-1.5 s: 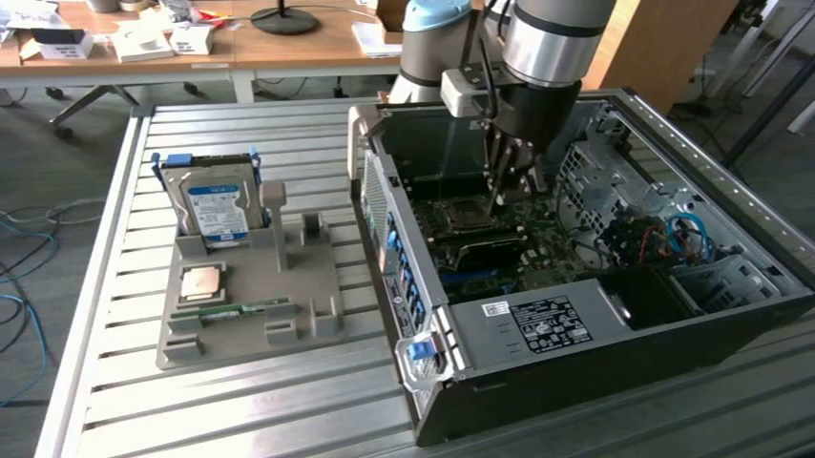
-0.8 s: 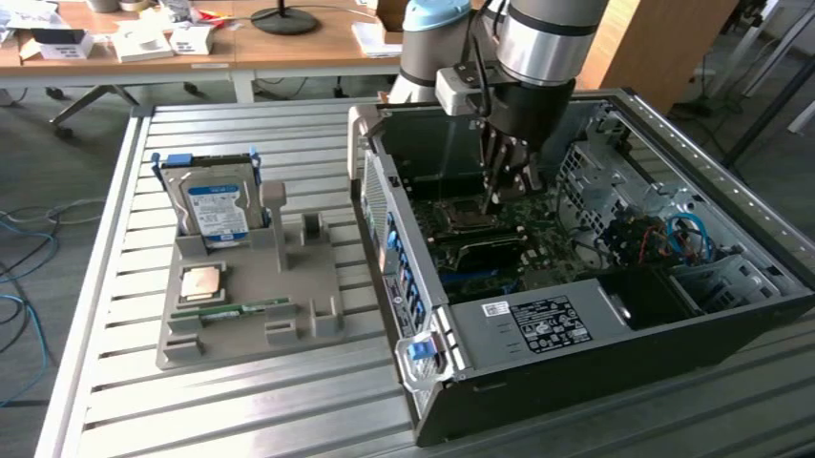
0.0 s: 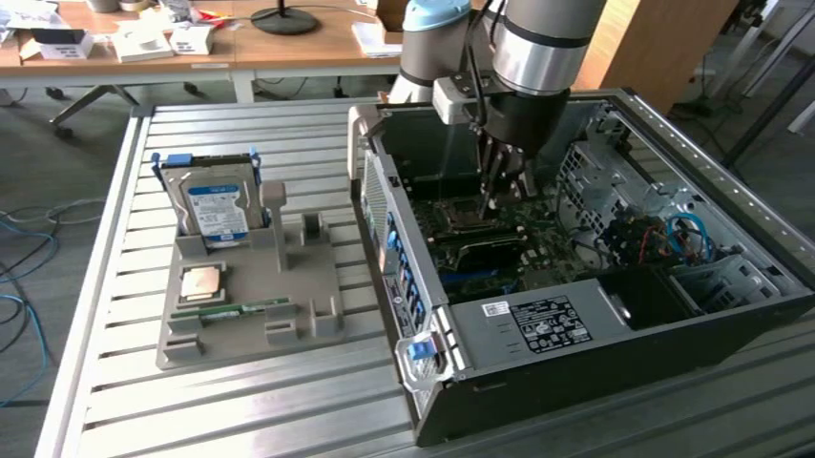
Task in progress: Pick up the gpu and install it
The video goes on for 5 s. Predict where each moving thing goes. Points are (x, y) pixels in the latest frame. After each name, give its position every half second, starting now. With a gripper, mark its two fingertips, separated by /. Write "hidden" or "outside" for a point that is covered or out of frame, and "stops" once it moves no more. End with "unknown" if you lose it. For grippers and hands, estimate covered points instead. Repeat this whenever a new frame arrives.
gripper: (486, 212)/(487, 212) (485, 215)/(485, 216) (483, 219)/(483, 219) (482, 221)/(482, 221) (479, 222)/(479, 223) (476, 226)/(476, 226) (475, 227)/(475, 228) stops

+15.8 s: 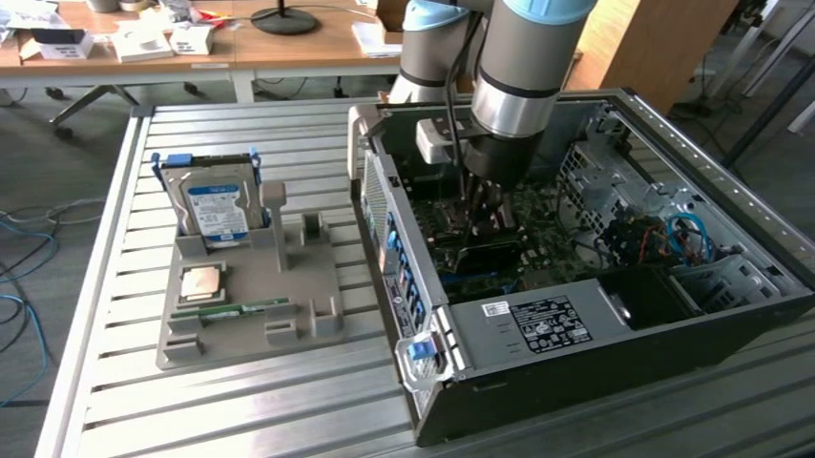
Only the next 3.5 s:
gripper: (471, 237)/(471, 237) (472, 232)/(472, 232) (474, 226)/(474, 226) (476, 221)/(476, 221) stops

